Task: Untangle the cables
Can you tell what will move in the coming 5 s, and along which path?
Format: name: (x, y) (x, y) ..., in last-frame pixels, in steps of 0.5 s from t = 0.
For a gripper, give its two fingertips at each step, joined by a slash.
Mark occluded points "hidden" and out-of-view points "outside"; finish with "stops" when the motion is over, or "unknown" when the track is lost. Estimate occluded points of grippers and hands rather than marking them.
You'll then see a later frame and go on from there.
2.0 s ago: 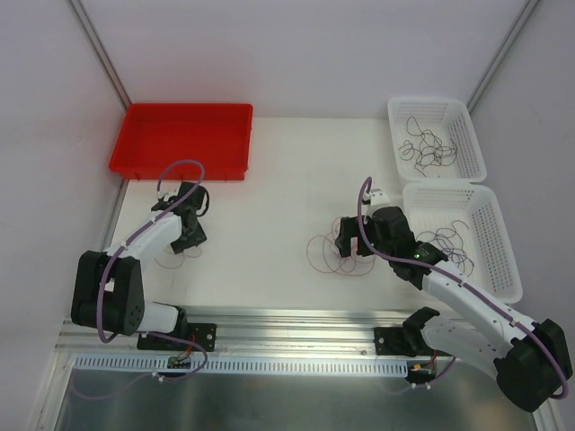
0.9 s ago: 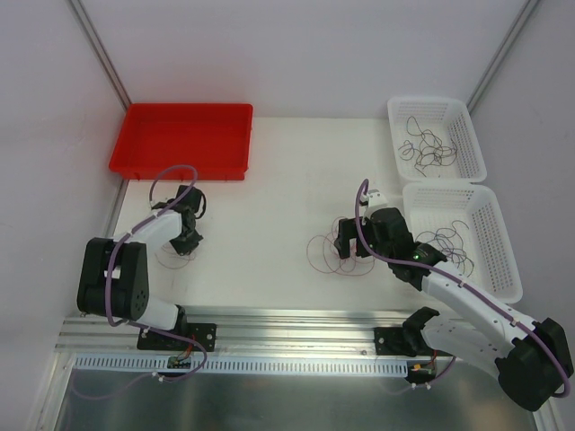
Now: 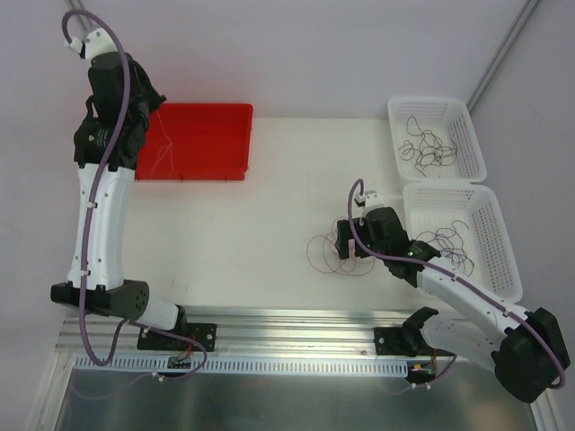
thin red cable: (164, 148) (177, 135) (196, 144) hidden (197, 144) stops
long thin red cable: (339, 251) (339, 251) (339, 251) (339, 251) (335, 249) (300, 236) (300, 249) (295, 253) (285, 249) (275, 245) (263, 248)
thin red cable: (342, 251) (342, 251) (342, 251) (342, 251) (338, 249) (305, 231) (305, 245) (301, 252) (293, 252) (285, 252) (275, 256)
robot's left gripper: (148, 88)/(149, 88) (172, 79)/(173, 79) (166, 129)/(193, 119) (194, 164)/(225, 154) (227, 238)/(257, 233) (234, 246)/(263, 241) (248, 252)/(276, 251) (276, 246)/(296, 247) (287, 237)/(288, 237) (260, 195)/(261, 195) (251, 192)/(252, 192)
robot's right gripper: (336, 244)/(364, 237) (337, 245)/(365, 239) (342, 246)/(371, 240) (348, 245)/(372, 245) (345, 244)/(347, 244) (313, 223)/(313, 223) (315, 240)/(315, 240) (304, 246)/(304, 246) (314, 250)/(315, 250) (335, 251)/(341, 251) (302, 247)/(319, 244)

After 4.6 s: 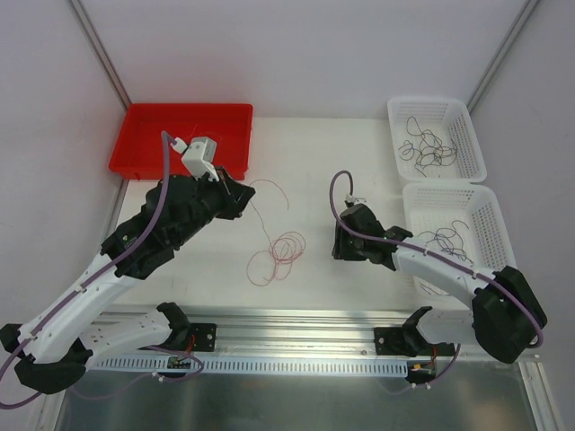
long thin red cable: (272, 244) (260, 250) (251, 252) (263, 237) (284, 231) (285, 244) (283, 238) (275, 243) stops
thin red cable: (283, 252) (272, 257) (265, 260) (295, 236) (337, 210) (348, 217) (361, 209) (334, 239) (332, 243) (332, 244) (330, 247)
robot's left gripper: (253, 189)/(254, 189) (250, 197)/(251, 197) (245, 202)/(246, 202) (212, 207)/(213, 207) (187, 224)/(188, 224) (179, 239)/(180, 239) (165, 240)/(166, 240) (185, 240)/(210, 228) (264, 234)/(286, 246) (294, 235)/(308, 250) (310, 220)/(325, 236)
robot's right gripper: (334, 252)/(344, 253) (288, 245)/(305, 242) (268, 259)/(280, 255) (311, 230)/(311, 230) (371, 187)/(371, 187) (396, 147)/(396, 147) (423, 163)/(423, 163) (369, 209)/(369, 209) (364, 221)/(364, 221) (367, 225)/(367, 225) (362, 230)/(362, 230)

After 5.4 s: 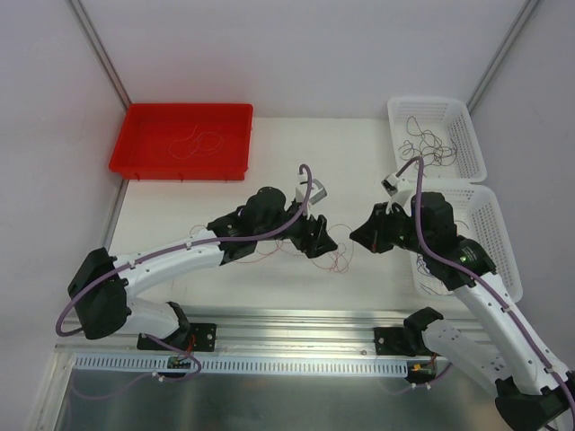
long thin red cable: (274, 245) (271, 243) (264, 233) (254, 232) (250, 234) (246, 231) (235, 222) (235, 222) (229, 231) (226, 233) (246, 213)
thin red cable: (325, 251) (317, 249) (289, 241) (273, 241) (266, 244) (271, 243) (291, 240) (317, 231) (336, 220) (327, 223) (312, 234)
robot's left gripper: (325, 230)/(338, 245) (324, 227)/(325, 228) (285, 179)/(286, 179) (268, 174)/(269, 175) (259, 181)/(260, 182) (253, 183)/(254, 184) (210, 165)/(211, 165) (137, 184)/(139, 184) (118, 231)/(119, 230) (133, 218)/(134, 217) (193, 173)/(194, 173)
robot's right gripper: (351, 234)/(351, 234) (351, 236)/(351, 236) (354, 245)/(354, 245) (320, 246)/(332, 245) (287, 243)/(300, 241) (287, 240)/(297, 239) (324, 238)/(324, 238) (375, 219)/(375, 219) (414, 193)/(414, 193) (398, 192)/(398, 192) (351, 226)/(368, 226)

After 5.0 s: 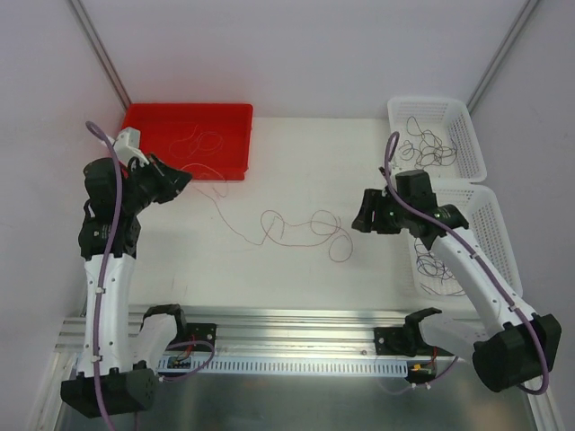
long thin red cable: (246, 212) (249, 223) (252, 236) (252, 236) (253, 235) (254, 233) (253, 233) (253, 233) (253, 233) (236, 225) (184, 238)
thin red cable: (312, 233) (310, 235) (310, 235) (310, 235) (310, 235) (306, 238) (297, 245) (296, 247) (297, 247) (298, 235) (323, 232)
robot's left gripper: (189, 173)/(189, 173) (207, 187)/(208, 187) (201, 222)/(228, 214) (252, 232)/(280, 225) (279, 237)/(284, 236) (275, 215)/(276, 215) (275, 218)/(276, 218) (274, 219)/(275, 219) (267, 218)/(268, 218) (202, 202)/(203, 202) (135, 200)/(136, 200)
robot's right gripper: (353, 225)/(370, 226) (322, 233)/(340, 228) (323, 236)/(343, 229) (335, 235)/(356, 229) (329, 237)/(349, 234) (326, 242)/(342, 241) (311, 226)/(323, 225) (302, 237)/(309, 236) (307, 237)/(307, 237) (337, 231)/(337, 231) (374, 230)/(374, 230)

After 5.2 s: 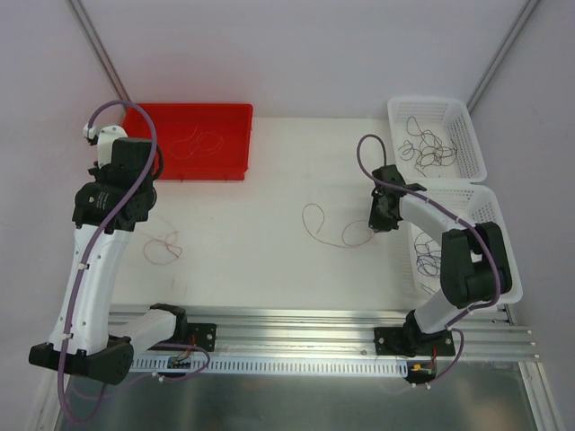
long thin red cable: (162, 243) (143, 247) (199, 237) (244, 238) (248, 257) (248, 257) (250, 257) (250, 243) (241, 211) (213, 157) (217, 175)
robot's left gripper: (111, 194)/(113, 193) (154, 183)/(156, 182) (205, 166)/(207, 166) (221, 215)/(229, 212) (233, 215)/(263, 208) (232, 215)/(261, 213) (244, 217)/(258, 215) (246, 219)/(247, 219) (223, 128)/(225, 128) (184, 65)/(186, 65) (180, 144)/(205, 134)
robot's right gripper: (376, 230)/(376, 230) (372, 232)/(374, 233) (360, 221)/(374, 224) (356, 221)/(378, 224) (358, 230)/(380, 232) (359, 237)/(381, 239) (360, 242)/(382, 244) (360, 242)/(382, 244) (361, 245)/(383, 246) (363, 247)/(385, 248) (364, 249)/(386, 251)

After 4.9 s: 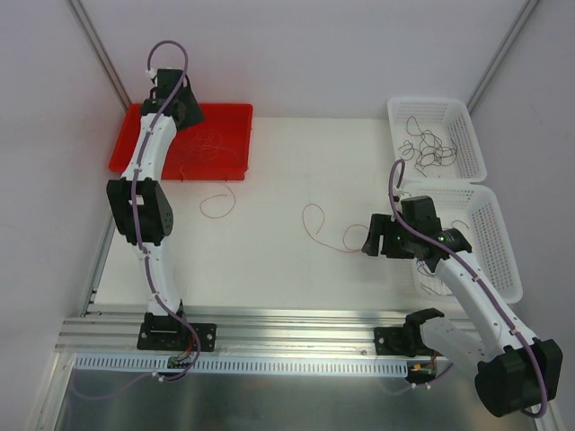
long thin red cable: (217, 175) (217, 175) (217, 175) (217, 175) (215, 170) (212, 160) (206, 143) (208, 146) stops
robot's left gripper: (180, 128)/(199, 120) (191, 187)/(215, 173) (202, 209)/(222, 200) (202, 213)/(218, 204) (206, 213)/(209, 211) (200, 188)/(201, 188) (173, 93)/(174, 92) (165, 138)/(188, 126) (182, 161)/(213, 149) (193, 229)/(223, 222) (193, 238)/(224, 233)

